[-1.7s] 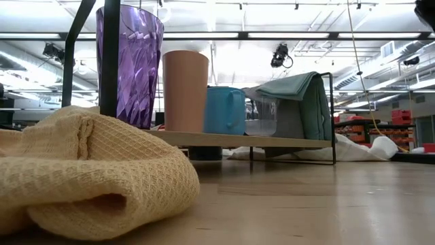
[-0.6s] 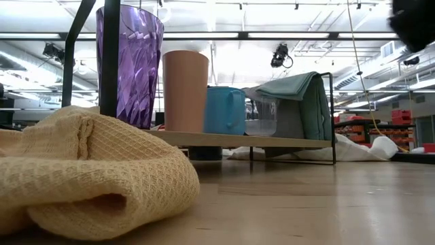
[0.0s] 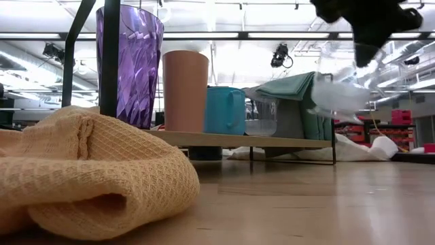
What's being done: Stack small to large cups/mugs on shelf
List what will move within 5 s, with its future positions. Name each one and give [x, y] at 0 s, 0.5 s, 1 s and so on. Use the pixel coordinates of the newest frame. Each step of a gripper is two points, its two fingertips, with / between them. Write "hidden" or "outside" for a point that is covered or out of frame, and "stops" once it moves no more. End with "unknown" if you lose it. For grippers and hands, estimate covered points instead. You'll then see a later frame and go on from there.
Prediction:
clear glass mug: [349, 83] [328, 83] [309, 88] [297, 111] [293, 111] [293, 111] [295, 112] [291, 114] stops
robot's right gripper: [362, 69]/[362, 69] [320, 58]/[320, 58] [320, 78]/[320, 78] [306, 95]/[306, 95] [301, 97]/[301, 97] [307, 96]/[307, 96] [306, 96]/[306, 96] [300, 95]/[304, 96] [291, 70]/[295, 72] [225, 0]/[226, 5] [224, 5]/[224, 9]

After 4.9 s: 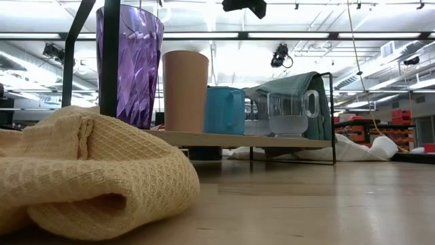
robot's right gripper: [224, 5]/[224, 8] [221, 8]/[221, 10] [222, 9]/[222, 11] [222, 11]/[222, 13] [221, 15]/[221, 18] [223, 43]/[224, 46] [209, 77]/[213, 80] [212, 92]/[217, 95] [207, 100]/[212, 102] [209, 108]/[213, 111] [204, 109]/[205, 110]

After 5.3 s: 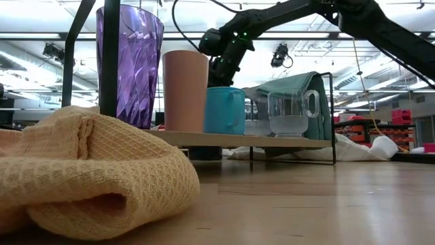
black plastic cup: hidden hidden hidden hidden hidden [207, 97] [214, 84] [248, 30] [361, 8] [402, 90] [396, 103]
dark blue enamel mug: [204, 143] [204, 143] [204, 143] [204, 143] [202, 143] [194, 143] stops
robot's right gripper: [204, 108]/[204, 108] [204, 96]/[208, 98] [210, 103]/[218, 107] [208, 113]/[216, 116] [211, 119]/[211, 119] [208, 102]/[208, 102] [221, 79]/[221, 79] [249, 16]/[249, 16] outside [378, 75]/[378, 75] [372, 86]/[371, 87]

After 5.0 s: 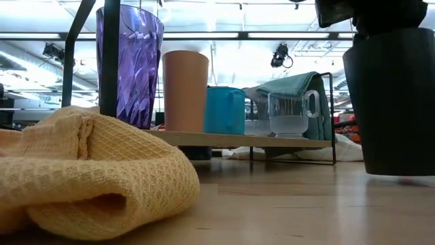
black plastic cup: [396, 103] [405, 108] [409, 110] stops
dark blue enamel mug: [194, 143] [194, 143] [194, 143] [194, 143] [194, 143] [194, 143] [194, 143] [194, 143] [197, 137] [215, 100] [239, 44]
robot's right gripper: [372, 86]/[371, 87] [381, 67]/[376, 76] [261, 24]/[266, 31] [212, 56]/[219, 63] [201, 90]/[208, 94] [207, 108]/[214, 111] [205, 118]/[215, 121] [203, 131]/[214, 133] [210, 130]/[211, 130] [213, 106]/[214, 107] [246, 43]/[246, 43]

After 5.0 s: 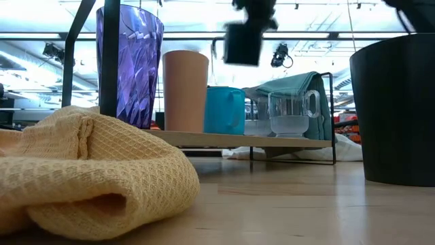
dark blue enamel mug: [239, 44] [271, 0] [262, 36] [255, 59] [253, 65] [251, 71] [252, 82] [253, 92] [252, 95] [251, 98] [251, 100]
robot's right gripper: [246, 43]/[246, 43] outside [249, 36]/[248, 37] [241, 48]/[240, 49] [244, 53]/[243, 55] [242, 70]/[241, 71] [247, 85]/[246, 85] [243, 88]/[242, 88] [245, 88]/[245, 89] [247, 87]/[245, 90] [250, 89]/[248, 91]

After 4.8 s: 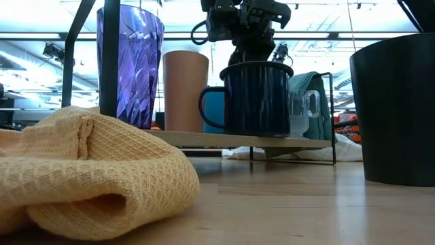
robot's left gripper: outside outside outside outside outside outside outside outside outside [167, 66]/[170, 62] [170, 85]/[173, 84]
robot's right gripper: [247, 88]/[246, 90] [251, 90]/[249, 92] [253, 90]/[250, 94] [253, 92]/[250, 95] [258, 92]/[255, 96] [259, 87]/[256, 91] [255, 48]/[252, 55] outside outside outside outside

